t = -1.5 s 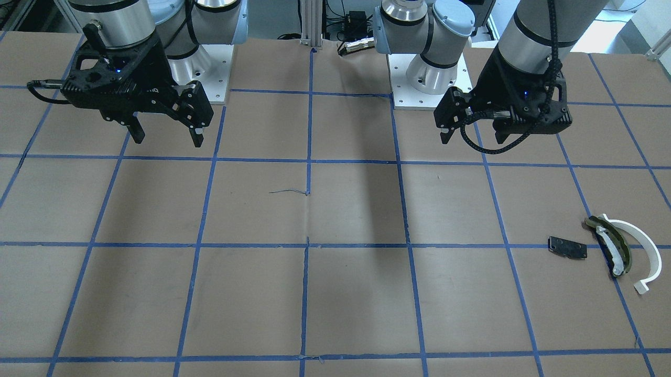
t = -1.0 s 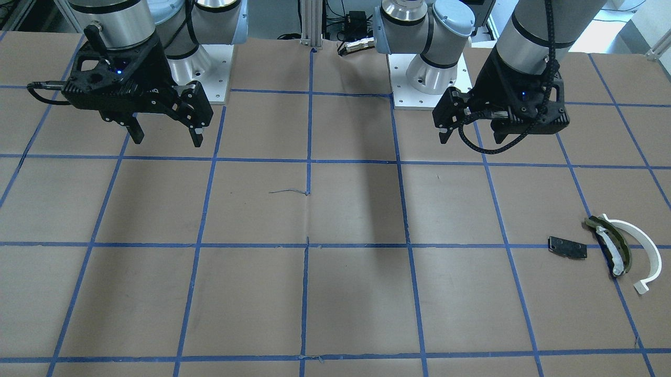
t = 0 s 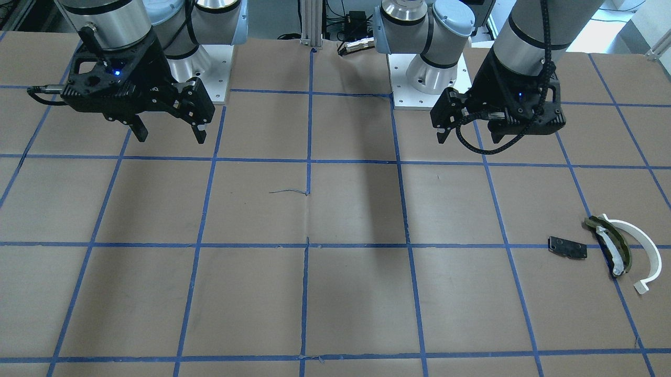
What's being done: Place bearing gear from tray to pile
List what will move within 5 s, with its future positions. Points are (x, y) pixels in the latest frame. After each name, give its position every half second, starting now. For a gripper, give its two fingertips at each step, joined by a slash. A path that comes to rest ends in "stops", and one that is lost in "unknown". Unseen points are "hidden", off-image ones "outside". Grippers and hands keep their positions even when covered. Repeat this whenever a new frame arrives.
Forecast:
robot's right gripper: (200, 140)/(146, 138) (159, 142)/(105, 138) (91, 113)/(32, 116) (6, 91)/outside outside outside outside outside outside outside outside

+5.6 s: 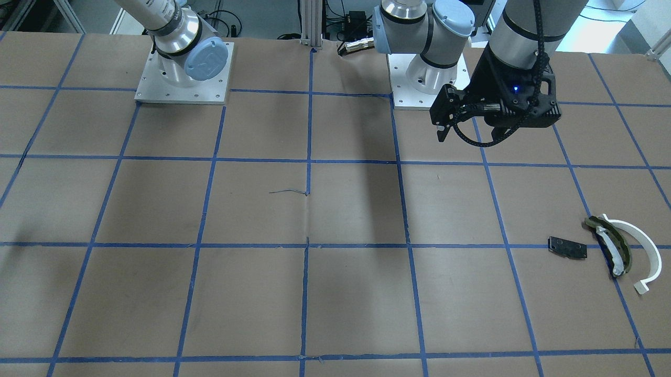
robot's left gripper: (491, 139)/(442, 139) (492, 138)/(442, 137) (496, 141)/(447, 142) (486, 141)/(437, 139) (468, 138)/(420, 132) (468, 171)/(421, 168) (419, 230)/(375, 229) (339, 250)/(299, 252) (310, 256)/(273, 260) (311, 254)/(275, 259) (304, 255)/(285, 257)
robot's right gripper: outside (1, 158)/outside (121, 172)/(108, 171) (238, 218)/(228, 215) (298, 238)/(289, 235) (300, 242)/(276, 233) (198, 207)/(158, 202) (60, 171)/(13, 180) outside outside outside

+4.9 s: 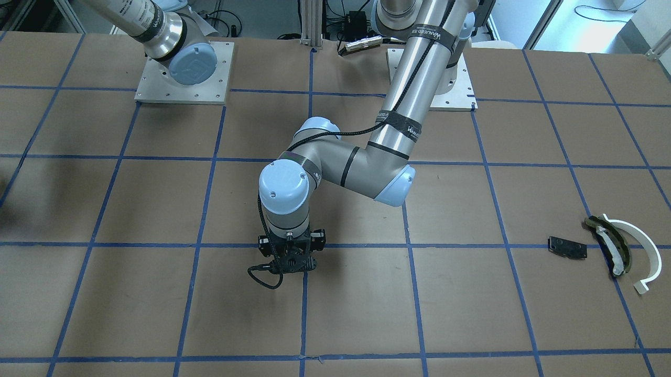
robot's left gripper: (305, 255)/(283, 257) (301, 257)/(288, 258) (383, 266)/(369, 266) (498, 237)/(485, 237) (542, 224)/(531, 225) (546, 223)/(534, 223) (559, 226)/(525, 226) (538, 235)/(500, 239) (485, 241)/(445, 246) (450, 240)/(411, 245) (430, 239)/(391, 244)
robot's right gripper: outside outside outside outside outside outside outside outside (107, 208)/(93, 212) (266, 249)/(255, 251) (307, 263)/(296, 266)

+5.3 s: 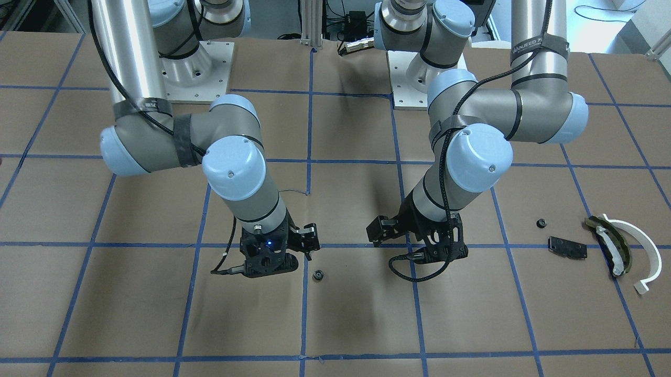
robot's left gripper: (415, 237)/(376, 243) (377, 244)/(338, 249) (348, 260)/(310, 266) (340, 271)/(303, 276) (337, 277)/(303, 282) (324, 277)/(310, 278) (351, 277)/(338, 278) (456, 255)/(443, 254) (523, 221)/(511, 220) (531, 215)/(519, 214) (531, 216)/(520, 215)
robot's right gripper: (305, 256)/(275, 261) (200, 189)/(150, 190) (149, 140)/(97, 131) (160, 144)/(109, 133) (181, 154)/(128, 144) (182, 154)/(128, 145) (181, 154)/(126, 146) (181, 156)/(125, 148) (182, 156)/(127, 149) stops

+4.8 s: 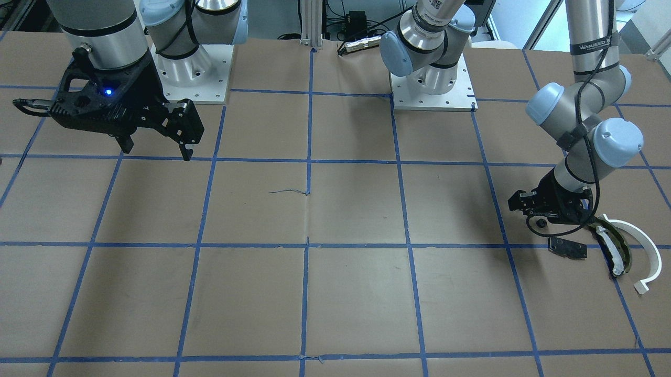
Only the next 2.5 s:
robot's left gripper: (530, 215)/(519, 215) (532, 218)/(521, 218) (548, 223)/(520, 222) (552, 213)/(512, 212) (509, 173)/(460, 175) (474, 134)/(422, 134)

